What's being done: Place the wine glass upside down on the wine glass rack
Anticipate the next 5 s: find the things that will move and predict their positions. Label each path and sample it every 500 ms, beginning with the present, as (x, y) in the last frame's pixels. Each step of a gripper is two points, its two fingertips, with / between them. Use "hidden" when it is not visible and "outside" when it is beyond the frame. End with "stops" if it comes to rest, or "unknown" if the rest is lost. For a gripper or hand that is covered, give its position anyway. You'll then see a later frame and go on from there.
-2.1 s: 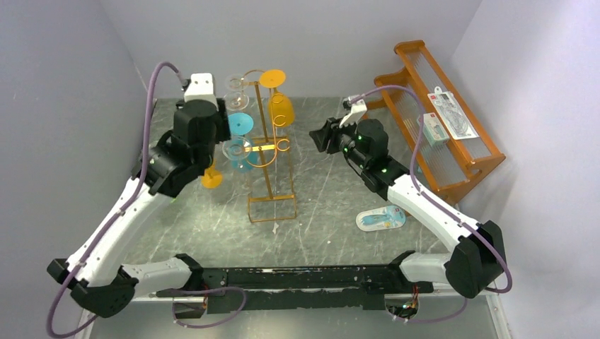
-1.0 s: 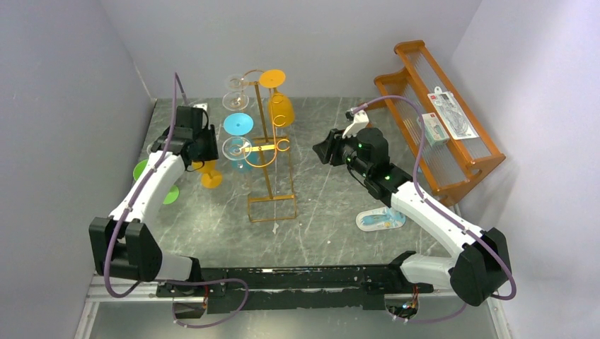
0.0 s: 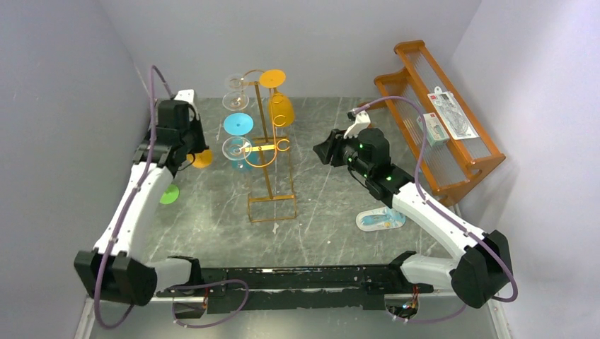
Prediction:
orange wine glass: (190, 149) (170, 112) (198, 101) (231, 92) (288, 106) (299, 109) (298, 109) (298, 109) (296, 109) (304, 116) (316, 114)
robot's left gripper: (201, 141)/(201, 141) (174, 113)/(175, 113) (174, 112)/(174, 112) (222, 99)/(222, 99) (278, 116)/(278, 117) (283, 120)/(283, 120) (283, 122)/(283, 123) (283, 125)/(283, 126) (284, 130)/(284, 130) (276, 127)/(284, 143) (223, 112)/(247, 124)
robot's right gripper: (314, 147)/(324, 146) (312, 142)/(322, 140) (311, 143)/(322, 140) (309, 136)/(317, 132) (314, 131)/(313, 122) (325, 119)/(322, 114) (324, 108)/(320, 103) (315, 101)/(314, 99) (314, 98)/(313, 97) (322, 97)/(322, 95) (333, 96)/(334, 96)

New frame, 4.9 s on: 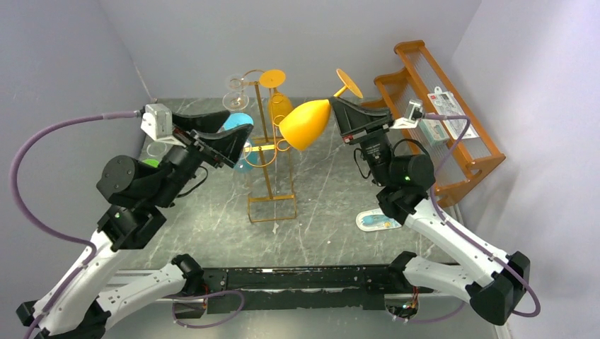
orange wine glass: (316, 114) (319, 112) (313, 109) (299, 109) (294, 112) (291, 116) (287, 116) (284, 114) (283, 115) stops
robot's left gripper: (231, 111)/(252, 123) (201, 122)/(228, 128) (190, 124)/(217, 128) (193, 125)/(221, 128) (198, 125)/(226, 129) (198, 126)/(226, 129) (198, 126)/(226, 130) (197, 127)/(224, 131) (197, 127)/(224, 131) (198, 128)/(225, 132) (187, 130)/(218, 132)
robot's right gripper: (332, 96)/(333, 95) (336, 94)/(339, 94) (313, 97)/(315, 96) (295, 100)/(297, 98) (289, 100)/(291, 98) (286, 106)/(288, 104) (281, 108)/(283, 106) (280, 104)/(282, 102) (278, 105)/(280, 103) (278, 113)/(283, 107) (298, 123)/(309, 114)

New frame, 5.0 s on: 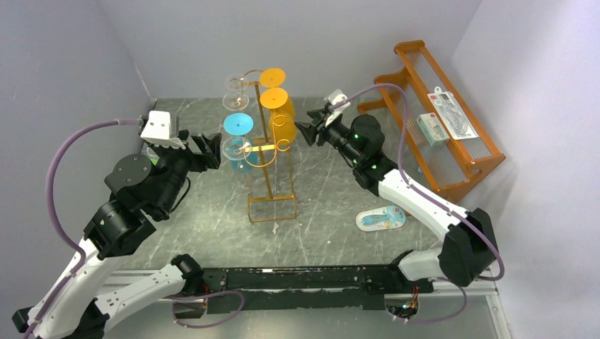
green wine glass: (155, 181) (155, 181) (155, 181) (155, 181) (155, 181) (153, 184) (156, 179) (157, 149) (170, 106) (184, 64) (233, 65)
robot's left gripper: (189, 129)/(220, 132) (184, 127)/(215, 124) (151, 134)/(176, 123) (156, 166)/(172, 155) (156, 173)/(169, 164) (161, 173)/(167, 168) (165, 171)/(166, 171) (157, 139)/(157, 139) (161, 102)/(162, 102) (164, 59)/(165, 59) (182, 63)/(182, 63)
robot's right gripper: (295, 121)/(306, 112) (316, 126)/(329, 120) (327, 134)/(340, 133) (327, 140)/(340, 141) (326, 142)/(338, 143) (323, 146)/(335, 147) (322, 148)/(333, 149) (325, 157)/(336, 159) (322, 152)/(331, 155) (310, 151)/(316, 151) (310, 130)/(313, 126)

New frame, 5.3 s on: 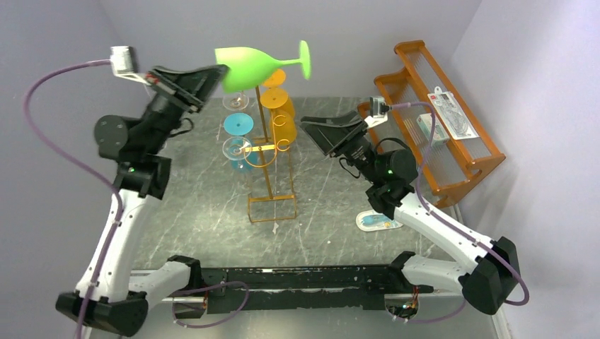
green wine glass: (261, 67) (293, 82) (282, 86) (277, 94) (274, 97) (272, 99) (278, 92) (311, 57) (334, 84) (317, 124) (304, 136)
robot's left gripper: (225, 65)/(225, 65) (261, 83)/(261, 83) (245, 94)/(245, 94) (244, 106)/(244, 106) (247, 114)/(246, 114) (245, 119)/(244, 124) (233, 107)/(242, 118) (213, 105)/(235, 112) (200, 111)/(223, 114) (193, 113)/(221, 114) (191, 113)/(219, 114)
robot's right gripper: (302, 122)/(302, 117) (311, 107)/(308, 103) (304, 78)/(301, 77) (297, 84)/(297, 83) (293, 81)/(293, 81) (287, 82)/(287, 82) (295, 73)/(295, 73) (329, 35)/(329, 35) (341, 68)/(341, 68) (311, 111)/(312, 110) (297, 125)/(297, 125)

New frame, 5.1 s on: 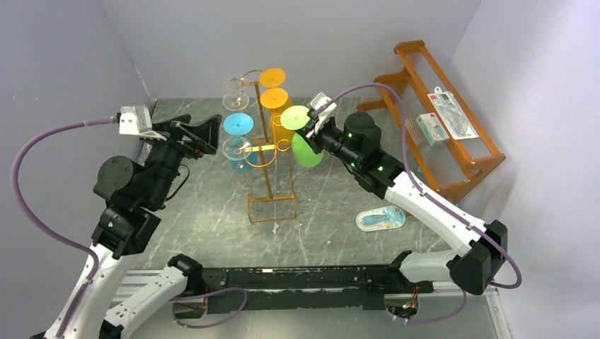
green wine glass: (303, 138) (298, 138) (293, 138) (290, 137) (285, 140) stops
clear wine glass: (165, 159) (165, 159) (165, 159) (165, 159) (165, 159) hidden hidden (165, 159) (165, 159) (164, 151) (162, 124)
robot's left gripper: (190, 113)/(219, 114) (189, 114)/(217, 114) (188, 115)/(217, 114) (188, 116)/(217, 115) (193, 115)/(223, 114) (182, 102)/(216, 99) (151, 124)/(174, 116) (160, 147)/(170, 142) (164, 146)/(170, 144) (169, 143)/(170, 143) (161, 111)/(161, 111)
robot's right gripper: (296, 125)/(296, 125) (289, 129)/(289, 129) (284, 125)/(284, 125) (282, 126)/(283, 125) (288, 132)/(295, 124) (309, 142)/(318, 134) (321, 140)/(333, 132) (322, 140)/(335, 134) (320, 141)/(332, 135) stops

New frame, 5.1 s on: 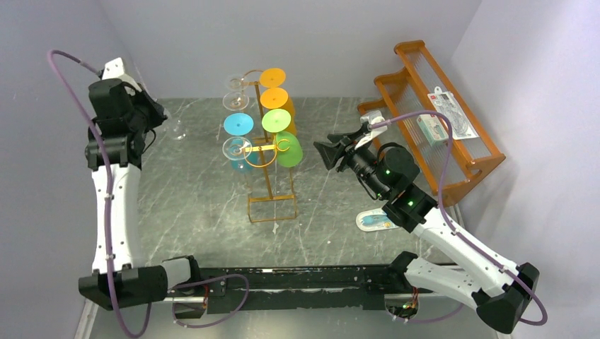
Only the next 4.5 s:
clear wine glass: (162, 121) (168, 79) (234, 77) (300, 85) (322, 101) (326, 105) stops
robot's left gripper: (160, 108)/(161, 107) (155, 72)/(156, 72) (193, 53)/(194, 54) (276, 80)/(276, 80) (294, 99)/(294, 100) (293, 106)/(293, 106) (292, 107)/(292, 107) (292, 108)/(292, 109) (291, 114)/(291, 115) (286, 115)/(286, 122)
robot's right gripper: (315, 141)/(327, 134) (311, 141)/(322, 134) (310, 132)/(320, 125) (316, 126)/(323, 123) (334, 114)/(335, 116) (339, 105)/(335, 107) (336, 103)/(332, 104) (332, 98)/(330, 99) (330, 95)/(328, 95) (328, 93)/(328, 93)

